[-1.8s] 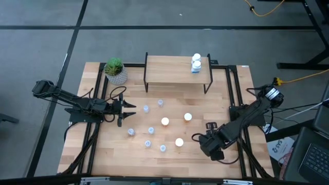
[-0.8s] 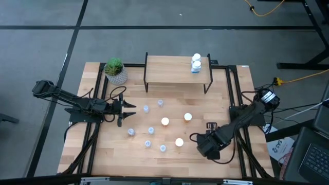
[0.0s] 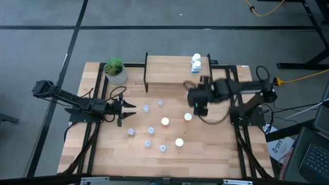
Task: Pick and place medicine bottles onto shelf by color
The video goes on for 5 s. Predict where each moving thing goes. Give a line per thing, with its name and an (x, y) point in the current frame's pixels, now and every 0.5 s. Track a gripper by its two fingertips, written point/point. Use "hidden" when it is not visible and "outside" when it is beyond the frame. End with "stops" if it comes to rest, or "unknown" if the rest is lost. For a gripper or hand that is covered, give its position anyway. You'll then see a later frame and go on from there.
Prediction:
robot's right gripper: (196, 98)/(197, 91) (201, 81)/(201, 75) (199, 79)/(199, 73) (199, 77)/(199, 71) (198, 75)/(199, 68) (198, 75)/(200, 68) (197, 75)/(201, 69) (196, 74)/(202, 70) (196, 75)/(202, 72) (198, 77)/(205, 74) (186, 85)/(191, 80)

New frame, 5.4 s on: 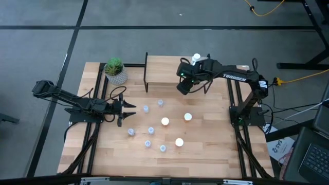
robot's right gripper: (186, 83)/(190, 79) (187, 77)/(189, 76) (189, 75)/(191, 74) (189, 74)/(191, 73) (184, 85)/(185, 83) (195, 90)/(196, 89) (195, 84)/(196, 82) (194, 80)/(194, 79) (194, 78)/(195, 77) (194, 76)/(194, 76) (194, 75)/(195, 75)

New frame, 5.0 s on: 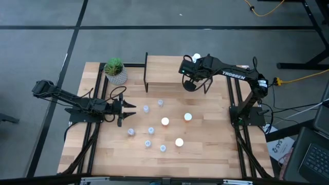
robot's right gripper: (194, 75)/(195, 75) (196, 73)/(196, 73) (190, 80)/(190, 80) (183, 92)/(183, 92) (176, 97)/(176, 97) (192, 114)/(192, 114) (191, 131)/(191, 131) (187, 134)/(187, 133) (184, 130)/(186, 124) (194, 121)/(196, 113) (203, 112)/(206, 104)

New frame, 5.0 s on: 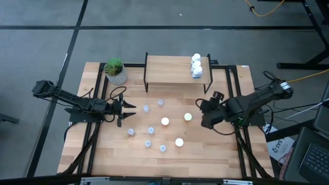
robot's right gripper: (203, 112)/(206, 104) (189, 114)/(192, 107) (187, 111)/(190, 104) (187, 120)/(188, 112) (187, 121)/(188, 113) (186, 121)/(187, 113) (187, 121)/(187, 113) (186, 120)/(186, 112) (183, 118)/(184, 111) (177, 89)/(178, 81) (178, 63)/(180, 56)

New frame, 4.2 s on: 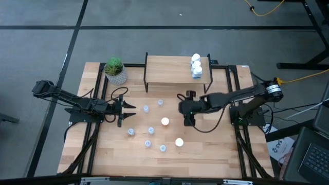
robot's right gripper: (181, 111)/(181, 104) (178, 73)/(179, 65) (179, 61)/(181, 55) (180, 61)/(182, 55) (179, 61)/(181, 54) (177, 57)/(180, 49) (178, 103)/(179, 95) (167, 125)/(168, 116) (164, 126)/(164, 117) stops

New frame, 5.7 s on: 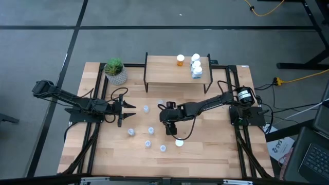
orange pill bottle with white cap: hidden hidden hidden hidden (185, 64) (182, 67) stops
robot's right gripper: (164, 124)/(164, 115) (164, 123)/(165, 116) (168, 106)/(169, 99) (179, 70)/(182, 63) (187, 64)/(190, 57) (183, 70)/(185, 62) (181, 69)/(183, 63) (180, 70)/(182, 64) (179, 70)/(182, 63) (180, 66)/(184, 57) (187, 66)/(192, 58)

